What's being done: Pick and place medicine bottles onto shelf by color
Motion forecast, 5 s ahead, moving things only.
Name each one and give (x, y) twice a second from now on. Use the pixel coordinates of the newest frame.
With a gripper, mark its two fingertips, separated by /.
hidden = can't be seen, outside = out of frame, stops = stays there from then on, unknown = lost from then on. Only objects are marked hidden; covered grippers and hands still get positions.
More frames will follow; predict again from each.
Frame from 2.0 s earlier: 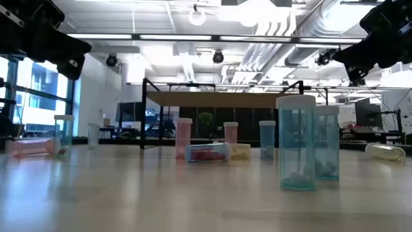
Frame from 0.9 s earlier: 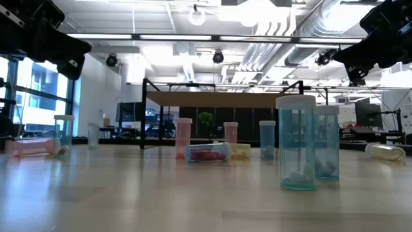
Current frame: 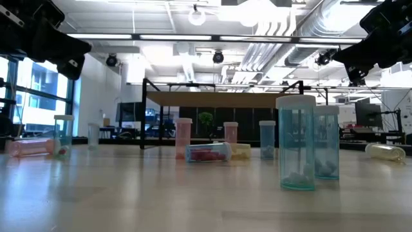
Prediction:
robot's left gripper: (89, 49)/(89, 49) (89, 49)/(89, 49) (89, 48)/(89, 48) (88, 47)/(88, 47) (94, 52)/(83, 42) (98, 41)/(86, 24) outside outside (159, 33)/(155, 22) (171, 69)/(167, 60) (190, 93)/(187, 88)

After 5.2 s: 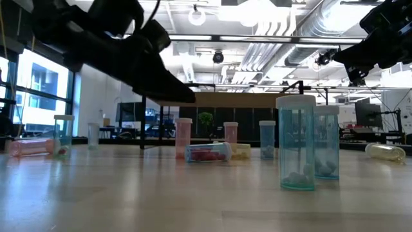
pink pill bottle with white cap: (183, 139) (183, 139) (183, 139) (183, 138) (183, 137) (193, 105) (202, 73) (192, 43) (177, 63) (180, 83) (179, 86)
robot's left gripper: (195, 101)/(193, 98) (193, 120)/(191, 117) (192, 127)/(190, 125) (191, 127)/(190, 125) (191, 127)/(190, 126) (198, 111)/(199, 109) (206, 60)/(207, 57) (192, 37)/(196, 36) (177, 60)/(182, 59) (179, 79)/(184, 79) (178, 83)/(183, 83)

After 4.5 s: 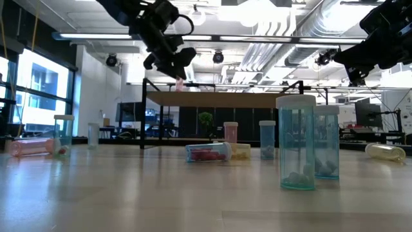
robot's left gripper: (179, 79)/(184, 79) (178, 83)/(183, 83) (176, 85)/(181, 85) (177, 86)/(182, 86) (177, 84)/(184, 84) (180, 70)/(187, 69) (197, 52)/(202, 49) (209, 42)/(213, 35) (211, 40)/(214, 29) (213, 12)/outside (212, 23)/(214, 10)
robot's right gripper: (334, 61)/(334, 61) (334, 61)/(334, 61) (334, 61)/(334, 61) (334, 61)/(334, 61) (334, 61)/(334, 61) (334, 61)/(334, 61) (334, 61)/(334, 61) (334, 61)/(334, 61) (334, 61)/(334, 61) (331, 50)/(331, 50) (331, 18)/(331, 18)

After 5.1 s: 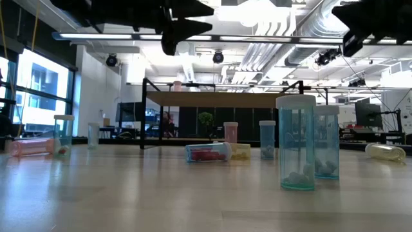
robot's left gripper: (212, 26)/(213, 13) (209, 35)/(212, 24) stops
robot's right gripper: (332, 12)/(332, 12) (317, 12)/(317, 12) outside (296, 25)/(290, 34) (289, 62)/(283, 68) (281, 88)/(274, 95) (267, 107)/(261, 111) (266, 123)/(260, 126) (265, 129)/(260, 131) stops

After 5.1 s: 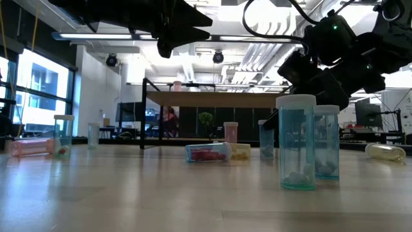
blue pill bottle with white cap: (267, 140) (265, 104) (263, 82) (263, 80) (263, 77) (263, 83) (263, 92) stops
robot's left gripper: (210, 35)/(212, 24) (209, 35)/(212, 24) (209, 35)/(212, 24) (208, 25)/(212, 16) (212, 25)/(215, 15) (211, 28)/(215, 18) (211, 28)/(215, 18) (211, 28)/(215, 18) (211, 28)/(215, 18) (211, 30)/(214, 20) (209, 45)/(213, 36)
robot's right gripper: (264, 129)/(260, 130) (264, 108)/(262, 110) (263, 52)/(263, 56) (259, 32)/(261, 35) (262, 48)/(265, 49) (258, 80)/(262, 81) (258, 87)/(262, 89) (260, 89)/(265, 90) (259, 88)/(265, 90) (258, 79)/(265, 81) (265, 60)/(271, 62)

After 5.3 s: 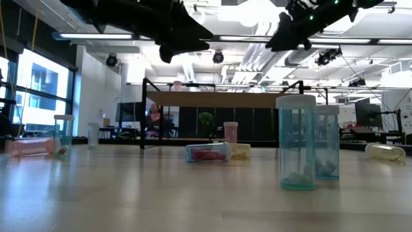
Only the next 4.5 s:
robot's left gripper: (209, 46)/(212, 37) (193, 58)/(191, 47) (139, 65)/(128, 53) (89, 62)/(72, 48) (78, 89)/(59, 79) (69, 105)/(50, 99) (72, 112)/(56, 108) (77, 117)/(62, 114) (73, 126)/(58, 125) (70, 126)/(61, 126)
robot's right gripper: (265, 46)/(270, 50) (264, 35)/(267, 41) (263, 31)/(265, 38) (264, 35)/(267, 41) (264, 35)/(267, 42) (265, 37)/(268, 43) stops

